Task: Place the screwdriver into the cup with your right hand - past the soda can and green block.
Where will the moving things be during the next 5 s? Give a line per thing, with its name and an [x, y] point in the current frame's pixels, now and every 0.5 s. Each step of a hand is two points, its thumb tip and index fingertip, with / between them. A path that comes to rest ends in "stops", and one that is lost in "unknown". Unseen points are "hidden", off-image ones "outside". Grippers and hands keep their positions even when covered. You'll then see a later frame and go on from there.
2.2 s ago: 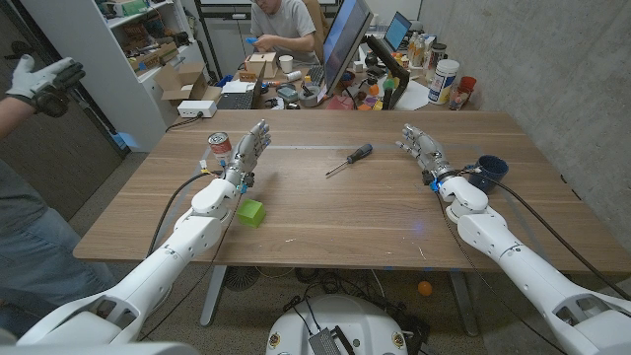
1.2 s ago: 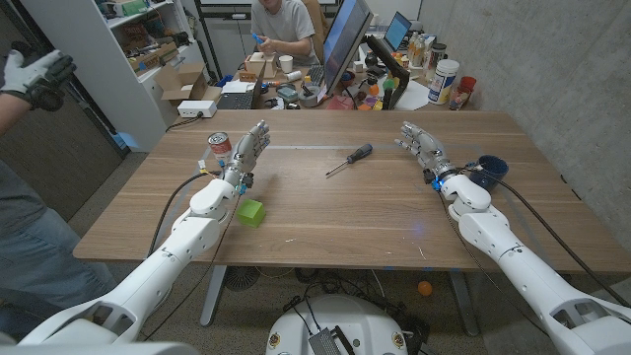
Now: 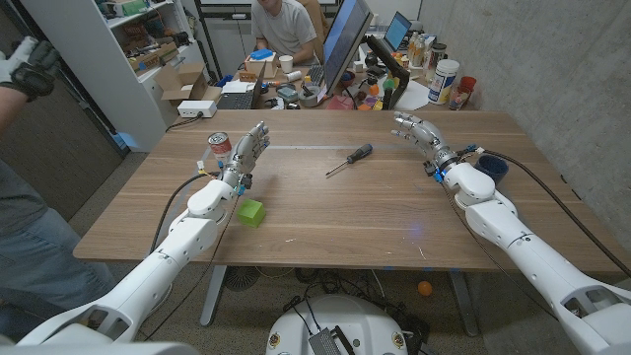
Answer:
right robot hand: [391, 131]/[395, 112] [390, 129]/[389, 110] [387, 124]/[383, 109] [381, 126]/[376, 108] [376, 128]/[366, 109] [372, 131]/[358, 113] [367, 134]/[351, 116] [365, 138]/[347, 120] [365, 141]/[344, 125] [364, 145]/[341, 129] [362, 148]/[339, 135]
gloved human hand: [2, 53]/[33, 37] [20, 39]/[39, 42] [11, 39]/[30, 39] [4, 39]/[24, 37] outside outside outside outside outside [30, 49]/[53, 55] [34, 54]/[59, 60]

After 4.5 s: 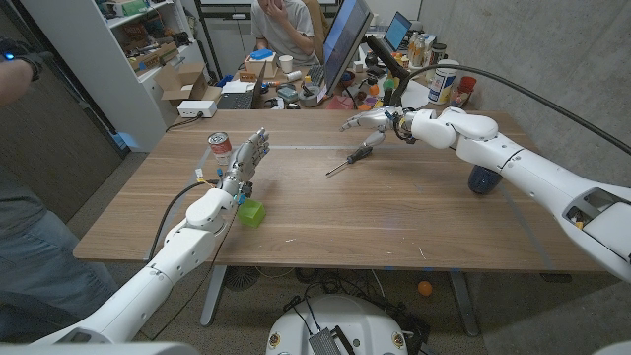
black-handled screwdriver: [352, 159] [352, 159] [352, 159] [352, 159] [352, 159] [352, 159] [352, 159] [353, 157] [355, 151] [357, 145] [362, 139]
right robot hand: [364, 145]/[341, 129] [362, 148]/[339, 135] [358, 152]/[338, 140] [360, 156]/[341, 145] [364, 158]/[345, 148] [366, 161]/[347, 151] [365, 162]/[348, 154] [364, 159]/[349, 152] [364, 154]/[351, 147] [365, 148]/[354, 141] [368, 142]/[359, 134]
gloved human hand: [30, 49]/[53, 55] [34, 54]/[59, 60] [40, 61]/[66, 66] [48, 67]/[74, 72] [55, 72]/[80, 77] [61, 78]/[85, 81] [64, 81]/[87, 85] [62, 79]/[85, 85] [55, 69]/[79, 77] [48, 60]/[74, 70] [42, 53]/[69, 63]

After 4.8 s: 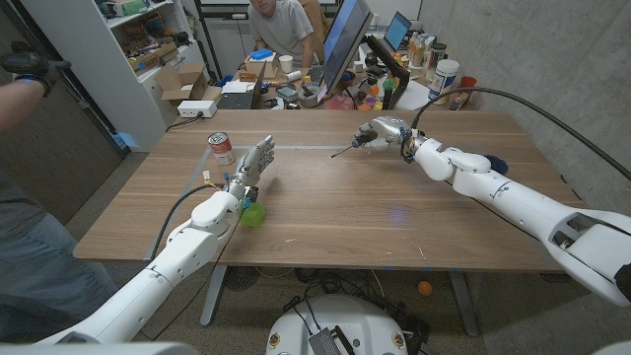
black-handled screwdriver: [358, 142] [368, 135] [378, 128] [395, 125] [426, 124] [449, 125] [466, 129] [481, 136] [492, 143] [499, 150] [500, 154]
left robot hand: [257, 146]/[271, 136] [260, 146]/[273, 137] [262, 147]/[276, 137] [265, 147]/[280, 137] [270, 146]/[285, 137] [273, 146]/[288, 138] [275, 146]/[290, 138] stops
right robot hand: [365, 145]/[355, 137] [373, 139]/[364, 130] [381, 132]/[373, 123] [398, 129]/[389, 120] [427, 131]/[420, 119] [450, 133]/[443, 120] [468, 137]/[460, 124] [483, 144]/[475, 131] [494, 150]/[485, 137] [498, 158]/[496, 144] [499, 165]/[499, 150]
gloved human hand: [44, 54]/[70, 65] [39, 51]/[66, 59] [34, 47]/[63, 53] [48, 48]/[74, 58] [59, 49]/[81, 64] [59, 52]/[79, 68] [59, 56]/[76, 74] [64, 66]/[77, 84] [71, 73]/[83, 91] [47, 79]/[87, 86] [55, 82]/[95, 90]

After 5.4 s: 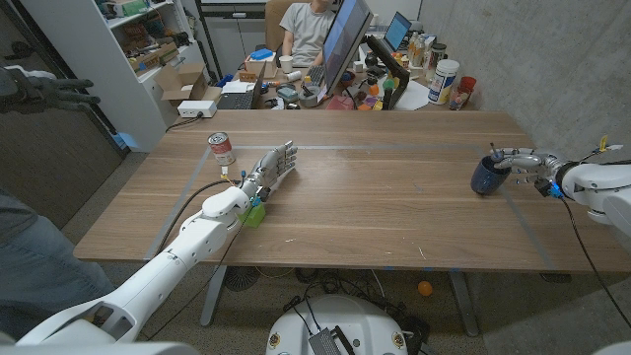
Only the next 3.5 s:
left robot hand: [277, 149]/[293, 142] [276, 150]/[292, 143] [276, 149]/[292, 142] [275, 149]/[291, 142] [272, 149]/[288, 140] [265, 149]/[281, 140] [253, 151]/[269, 141] [237, 133]/[253, 128]
right robot hand: [495, 166]/[496, 151] [491, 158]/[490, 150] [492, 157]/[491, 150] [493, 154]/[493, 148] [494, 145]/[501, 137] [497, 120]/[510, 108] [468, 102]/[483, 84] [432, 100]/[453, 81]
gloved human hand: [54, 75]/[93, 84] [72, 76]/[97, 88] [72, 72]/[96, 83] [74, 66]/[98, 75] [67, 43]/[89, 50] [12, 10]/[36, 15] outside outside

